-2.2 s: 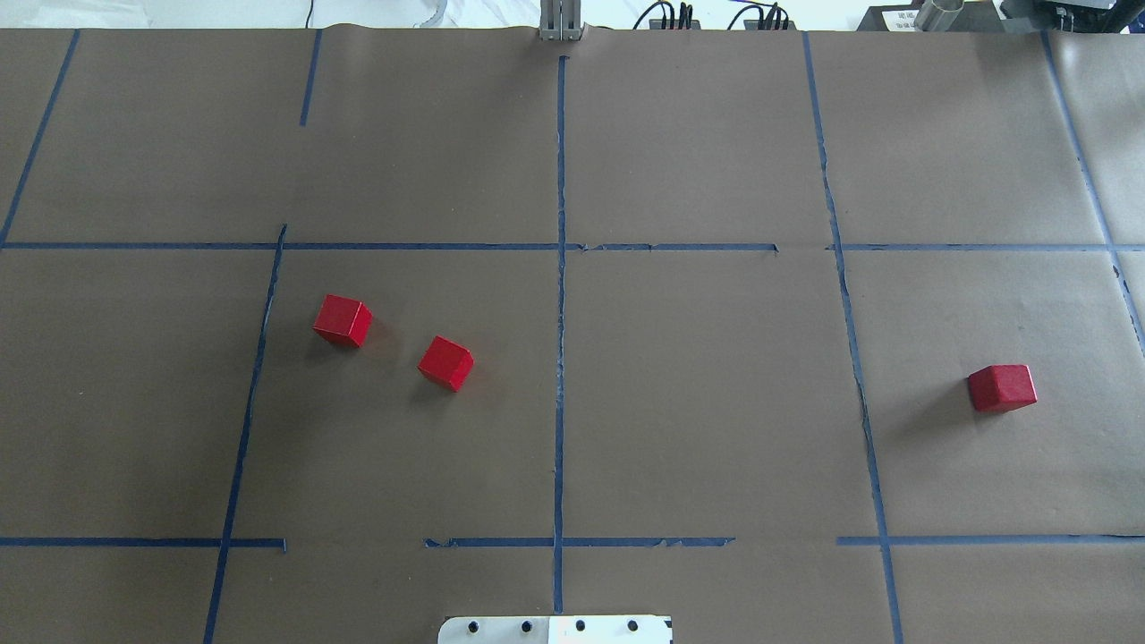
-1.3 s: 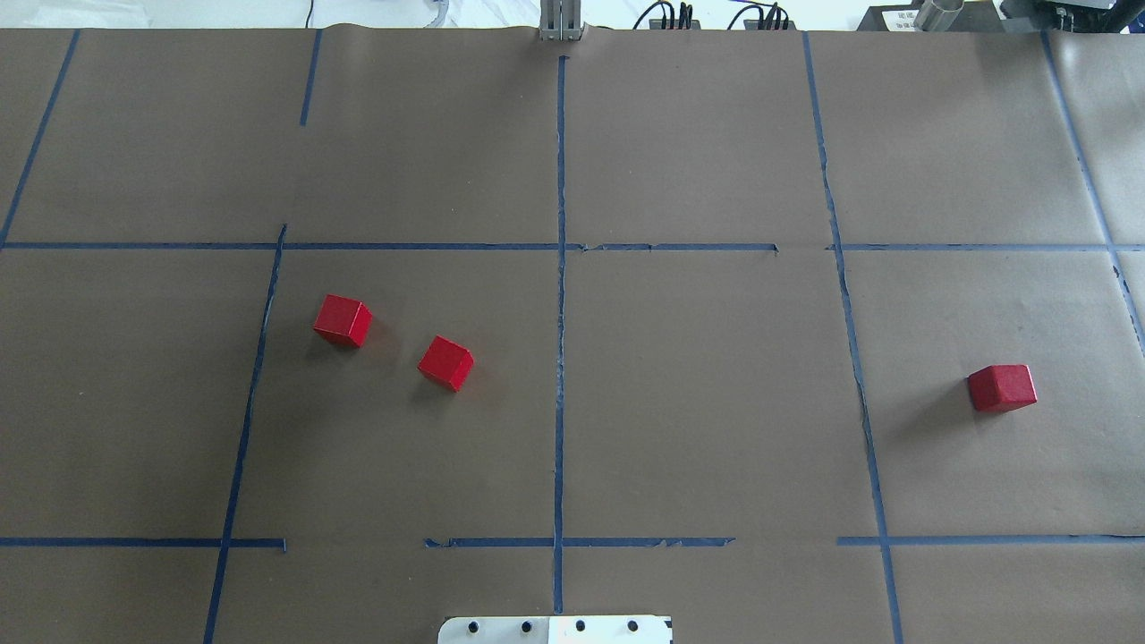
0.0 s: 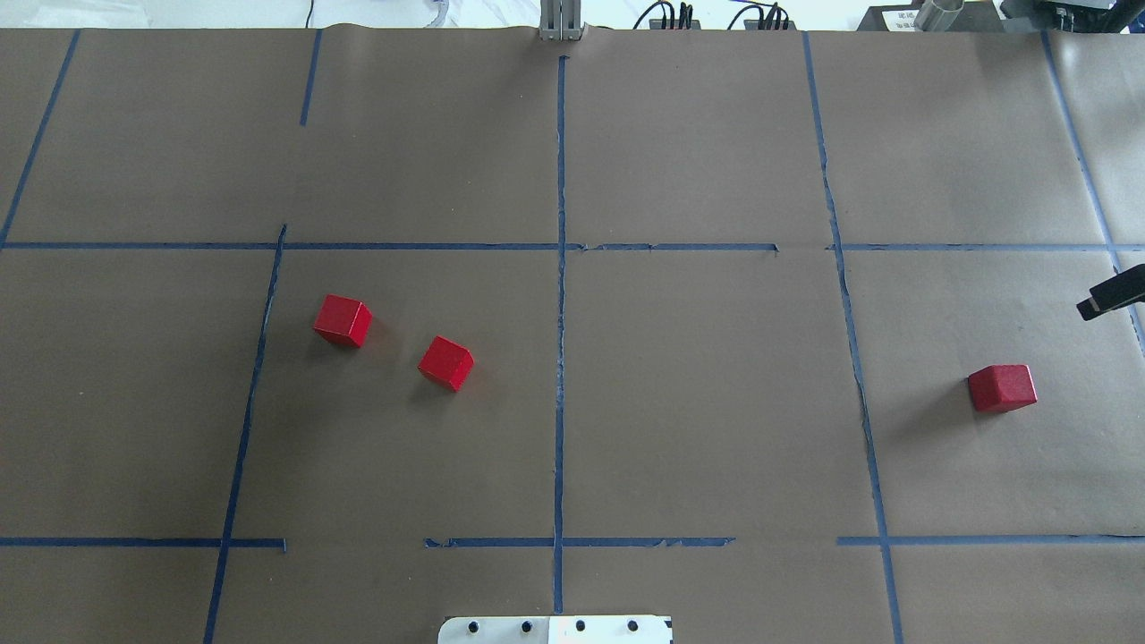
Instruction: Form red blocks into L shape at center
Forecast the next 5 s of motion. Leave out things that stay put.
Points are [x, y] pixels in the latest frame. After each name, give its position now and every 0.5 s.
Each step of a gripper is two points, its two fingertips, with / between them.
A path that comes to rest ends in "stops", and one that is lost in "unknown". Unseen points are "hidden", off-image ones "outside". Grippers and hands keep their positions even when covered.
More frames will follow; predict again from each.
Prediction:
red block: [1002, 388] [1002, 388] [1002, 388] [1002, 388] [986, 378] [902, 359] [741, 363] [645, 366] [578, 370] [569, 374] [560, 377]
robot's right gripper: [1040, 316]/[1104, 306] [996, 358]/[1060, 349] [995, 394]/[1059, 381] [988, 405]/[1049, 392] [978, 393]/[1018, 384] [897, 353]/[934, 345] [719, 369]/[759, 364] [602, 379]/[642, 377] [555, 374]/[595, 375] [547, 381]/[587, 381] [543, 384]/[582, 384]

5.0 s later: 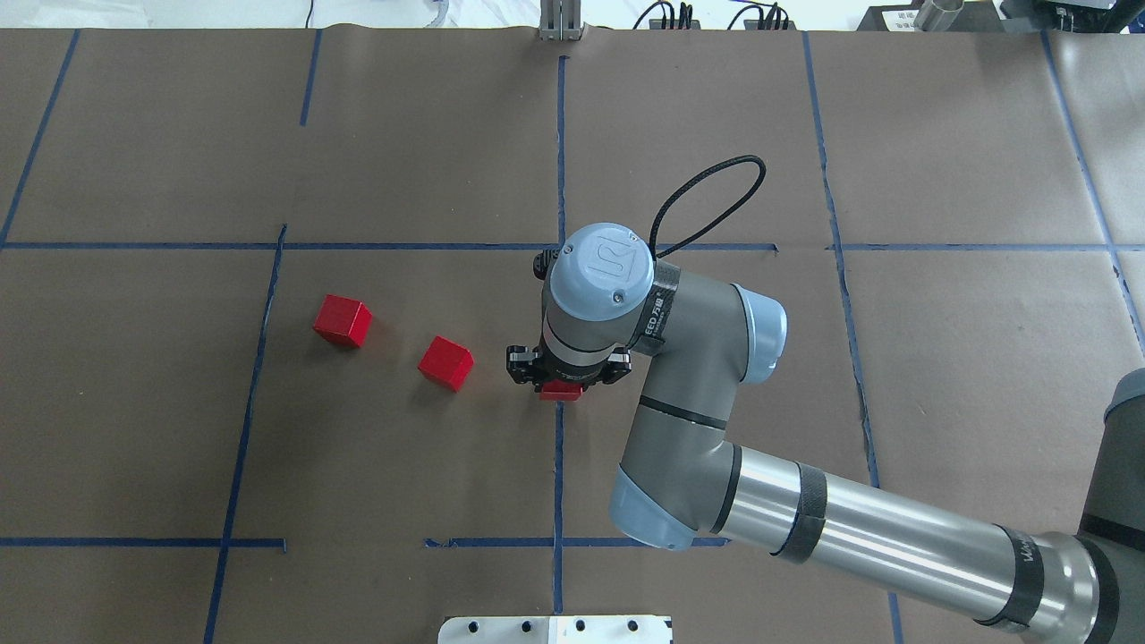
robot's left gripper: outside outside outside outside [17, 254]/[69, 279] [285, 300]/[339, 326] [400, 329]/[456, 359] [418, 337]/[473, 368] [431, 357]/[490, 381] [428, 353]/[484, 376] [441, 357]/[475, 372]
robot's right gripper: [543, 384]/[582, 384] [538, 383]/[578, 383] [528, 381]/[589, 381] [546, 346]/[616, 349] [607, 336]/[680, 340] [663, 329]/[736, 335] [746, 323]/[819, 325] [764, 325]/[837, 326] stops

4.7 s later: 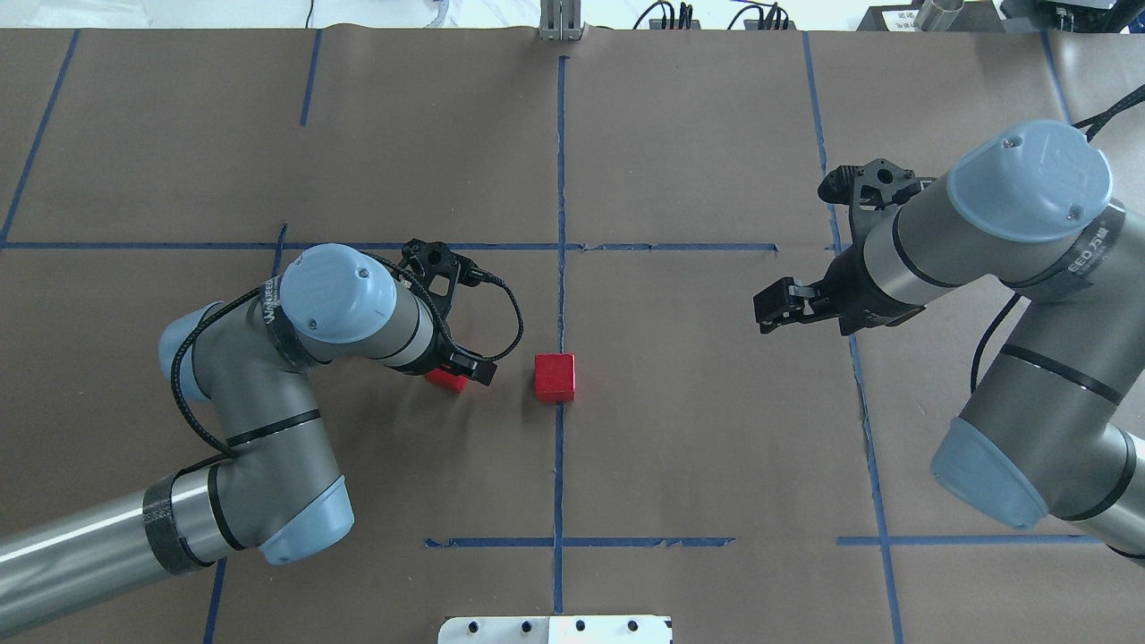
red block: [446, 363] [458, 351] [496, 313] [535, 310] [546, 327] [553, 340] [553, 345] stops
robot's left gripper: [432, 354]/[479, 374] [444, 351]/[479, 366] [482, 306]/[519, 316] [521, 306]/[560, 305] [534, 327]/[573, 324] [539, 340]/[578, 338] [539, 345]/[579, 343] [539, 348]/[579, 346] [536, 350]/[584, 348] [527, 341]/[595, 339] [435, 292]/[503, 299]
robot's right gripper: [766, 326]/[839, 327] [766, 326]/[839, 327] [766, 326]/[839, 327] [774, 324]/[847, 326] [792, 321]/[866, 326] stops

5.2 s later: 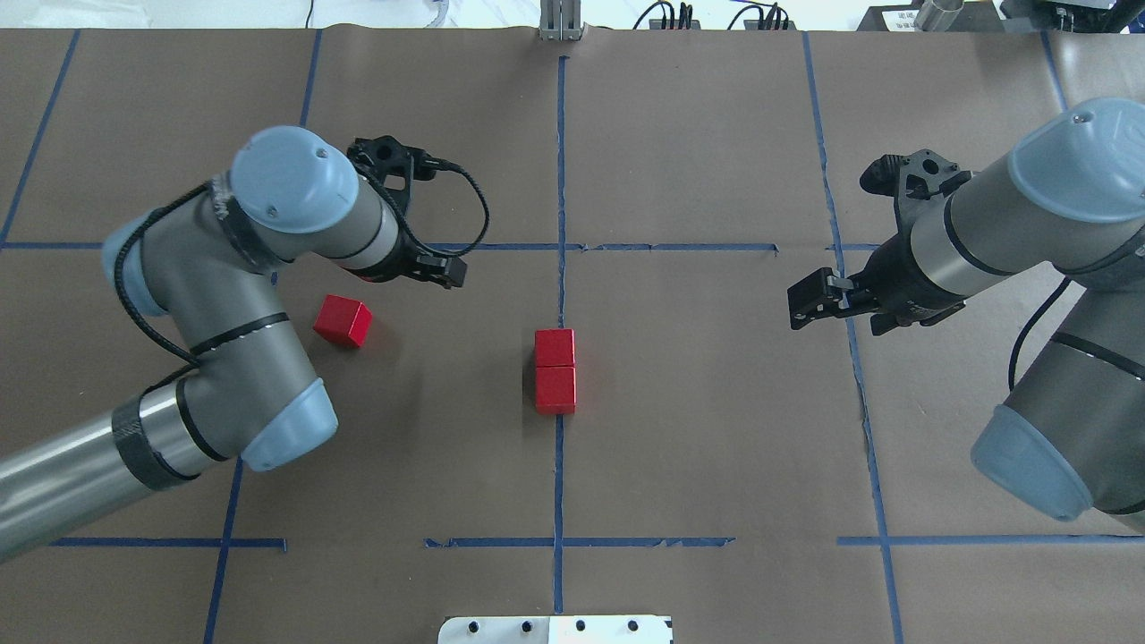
red block: [343, 320] [343, 320] [343, 320] [346, 314] [352, 295] [394, 276] [428, 297] [462, 318] [488, 334] [494, 338] [510, 345]
robot's left gripper: [386, 272]/[453, 285] [303, 277]/[366, 293] [309, 303]/[371, 313] [323, 318]/[376, 326] [335, 296]/[373, 299] [378, 285]/[416, 270] [459, 338]/[483, 304] [485, 351]/[495, 311] [492, 354]/[489, 315] [502, 354]/[499, 315] [516, 359]/[513, 320]

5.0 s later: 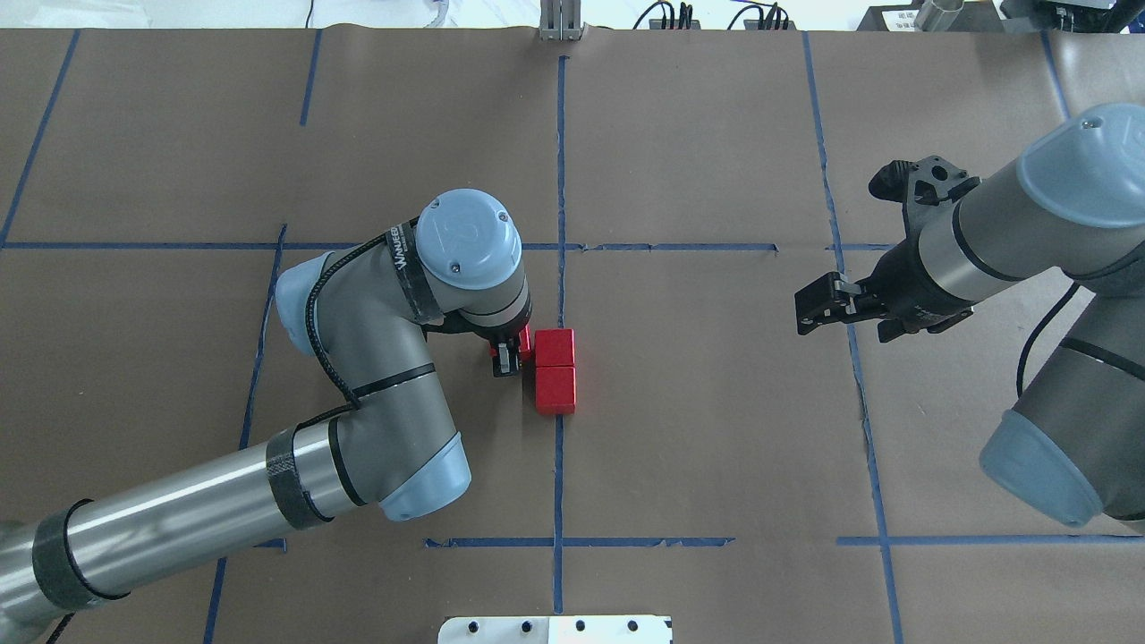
robot's left gripper: [516, 359]/[513, 320] [519, 374]/[516, 336] [520, 377]/[518, 339] [521, 378]/[518, 335] [524, 381]/[520, 315] [501, 358]/[507, 288] [382, 325]/[421, 259] [199, 270]/[266, 223] outside/[39, 222] outside outside
robot's right gripper: [802, 327]/[876, 333] [802, 327]/[876, 333] [802, 327]/[876, 333] [802, 327]/[876, 334] [801, 327]/[876, 334] [813, 319]/[887, 327] [901, 270]/[975, 288] [1064, 245]/[1140, 260] outside outside outside

